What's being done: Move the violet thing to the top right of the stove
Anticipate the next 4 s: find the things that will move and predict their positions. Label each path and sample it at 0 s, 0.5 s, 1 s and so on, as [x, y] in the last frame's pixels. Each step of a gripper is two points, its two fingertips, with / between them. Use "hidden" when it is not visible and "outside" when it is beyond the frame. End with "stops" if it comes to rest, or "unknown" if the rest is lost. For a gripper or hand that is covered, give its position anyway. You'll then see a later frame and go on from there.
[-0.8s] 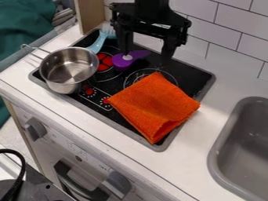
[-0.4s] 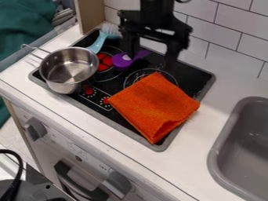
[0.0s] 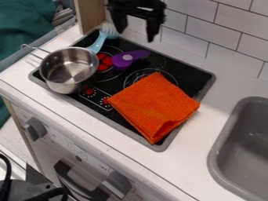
violet plastic scoop: [128, 59] [128, 59] [128, 59] [128, 59] [128, 59] [135, 57] [163, 47] [189, 61] [191, 74]
black robot gripper: [120, 33]/[150, 41] [111, 38]/[135, 49] [113, 46]/[138, 57] [116, 54]/[141, 65] [118, 56]/[140, 67] [126, 55]/[144, 66] [154, 47]/[173, 58] [177, 62]/[197, 74] [178, 67]/[205, 81]

